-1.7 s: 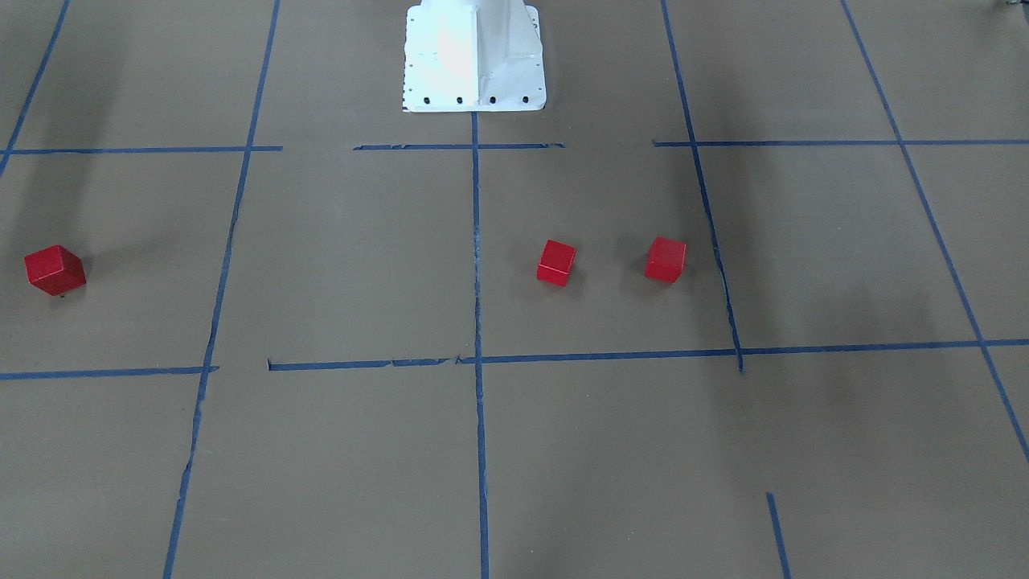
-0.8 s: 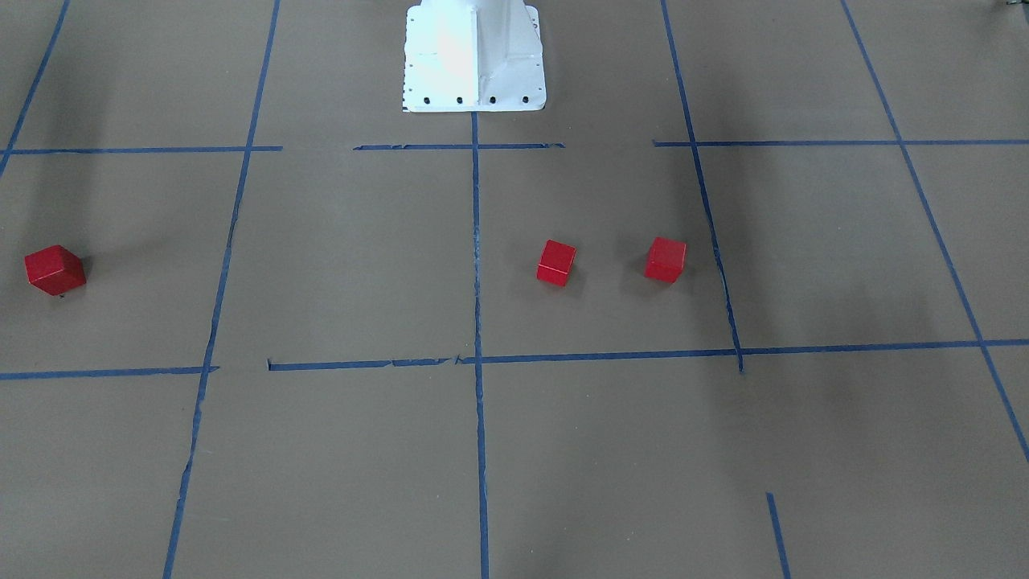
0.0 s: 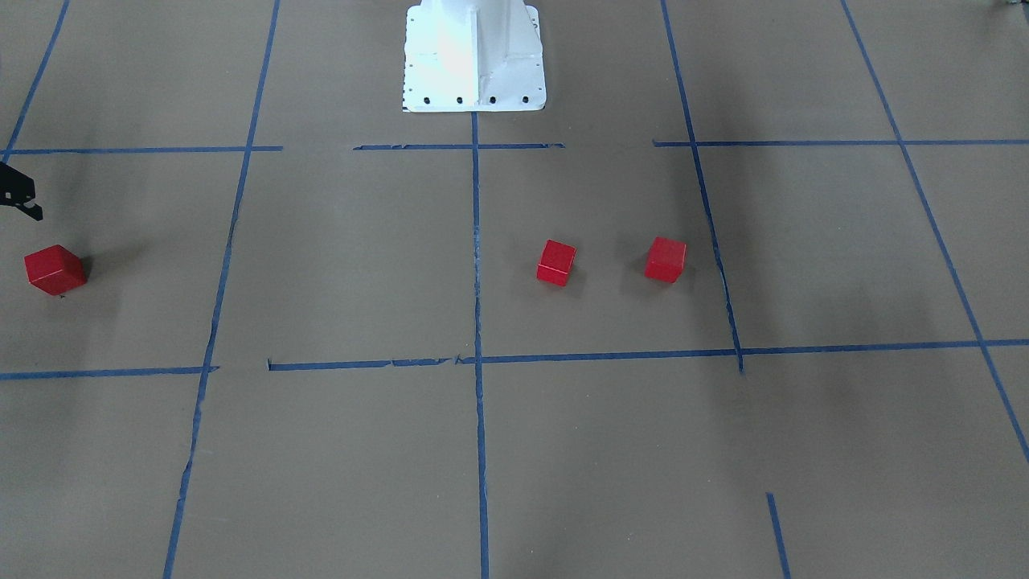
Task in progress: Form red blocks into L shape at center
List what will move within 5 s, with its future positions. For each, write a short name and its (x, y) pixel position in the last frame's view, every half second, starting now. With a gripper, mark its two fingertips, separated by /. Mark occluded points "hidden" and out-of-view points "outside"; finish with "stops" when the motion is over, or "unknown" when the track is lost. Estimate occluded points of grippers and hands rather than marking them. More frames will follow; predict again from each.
red block: (55, 270) (55, 270) (55, 270) (55, 270) (70, 268) (170, 261) (329, 250) (456, 240) (464, 235) (471, 230) (474, 227)
robot's right gripper: (41, 219)/outside (70, 242)/(10, 262) (79, 261)/(18, 280) (92, 264)/(36, 282) (91, 267)/(55, 279) (193, 267)/(159, 276) (385, 253)/(352, 254) (484, 243)/(452, 240) (494, 232)/(463, 230) stops

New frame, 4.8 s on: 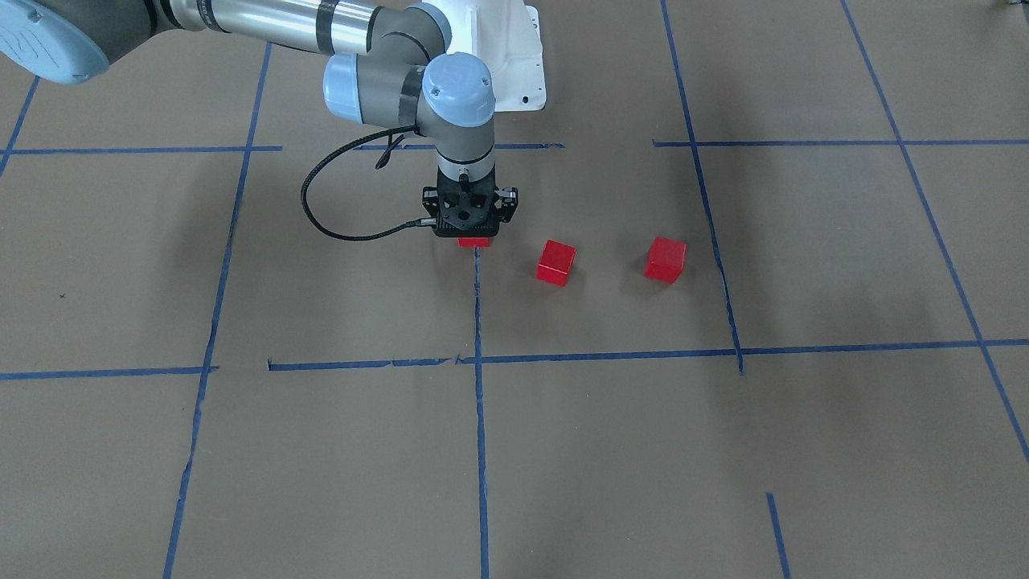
robot's left gripper: outside outside outside outside outside outside outside outside/(1027, 178) (996, 227)/(933, 203) (821, 249)/(762, 225) (680, 248)/(623, 229)
robot's right gripper: (495, 231)/(464, 231) (494, 232)/(463, 232) (495, 232)/(464, 232) (497, 230)/(463, 230) (510, 225)/(455, 225) (449, 247)/(384, 248) (250, 295)/(177, 304) (36, 248)/outside outside outside outside

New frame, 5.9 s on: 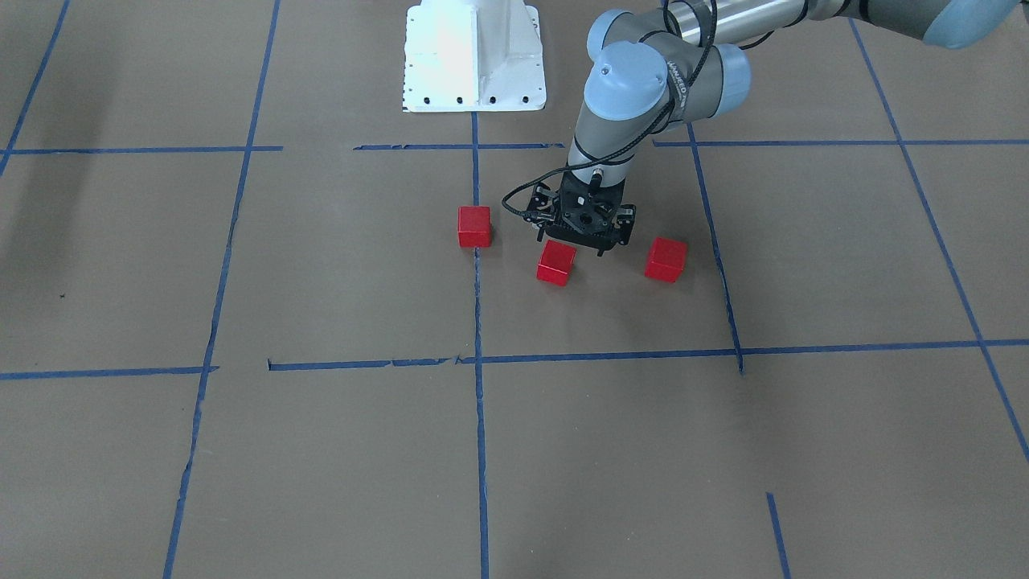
red block: (556, 262) (556, 262) (554, 262) (548, 262) (530, 263) (489, 263) (483, 259) (477, 254) stops
robot's left gripper: (598, 254)/(543, 240) (593, 267)/(539, 255) (589, 276)/(536, 265) (578, 276)/(539, 268) (550, 271)/(518, 267) (502, 273)/(470, 273) (491, 264)/(459, 264) stops

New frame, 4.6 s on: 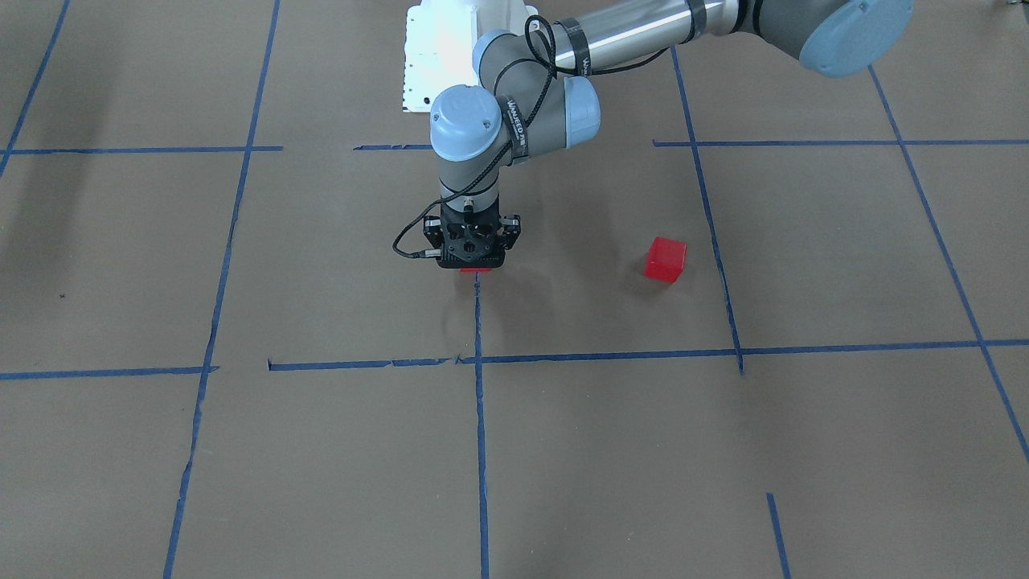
robot's left gripper: (490, 260)/(458, 260) (490, 261)/(459, 261) (490, 261)/(458, 261) (489, 261)/(458, 261) (490, 261)/(458, 261) (493, 260)/(456, 261) (495, 259)/(449, 259) (526, 266)/(467, 263) (632, 279)/(573, 267) (697, 280)/(640, 266) (706, 277)/(650, 265)

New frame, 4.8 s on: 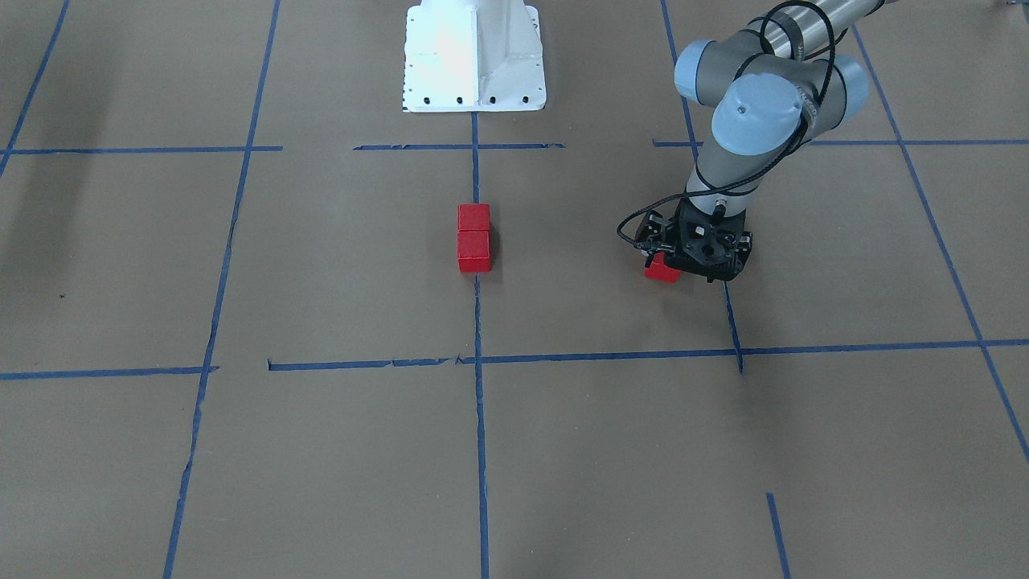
red block: (666, 259) (666, 259) (666, 259) (662, 259) (648, 254) (633, 247) (612, 241) (572, 242) (532, 243) (511, 243) (508, 243)
robot's left gripper: (707, 279)/(650, 266) (698, 272)/(642, 262) (690, 268)/(635, 258) (681, 264)/(632, 255) (669, 263)/(638, 258) (657, 247)/(625, 250) (615, 231)/(595, 253) (564, 229)/(562, 258) (520, 241)/(521, 269) (508, 234)/(508, 262) (505, 236)/(506, 264)

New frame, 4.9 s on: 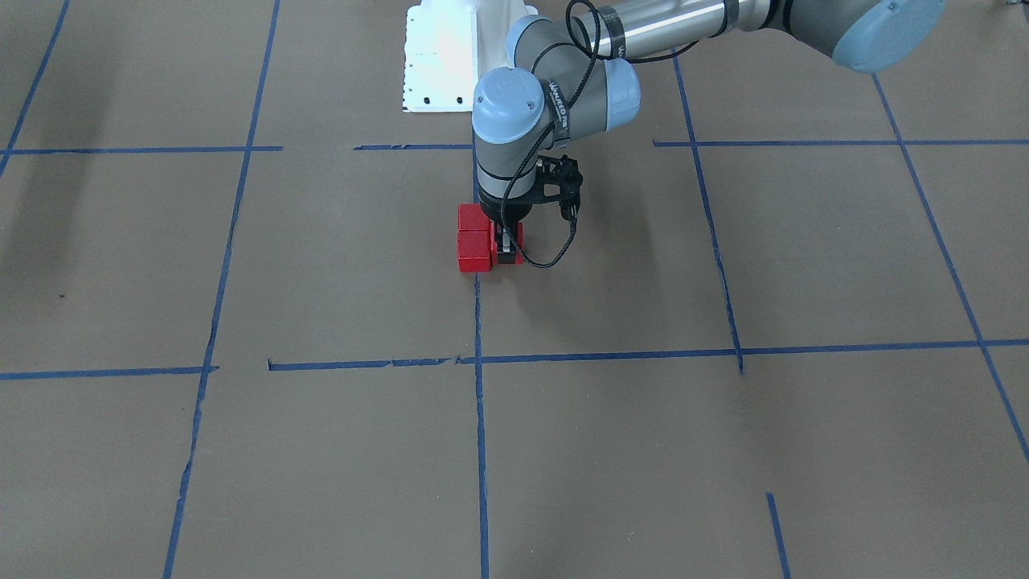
robot's left gripper: (505, 236)/(506, 263) (506, 240)/(507, 268) (506, 241)/(506, 269) (505, 242)/(505, 269) (506, 242)/(506, 270) (507, 243)/(506, 270) (505, 243)/(504, 270) (504, 243)/(503, 270) (505, 234)/(504, 276) (506, 226)/(501, 273) (543, 203)/(524, 250)

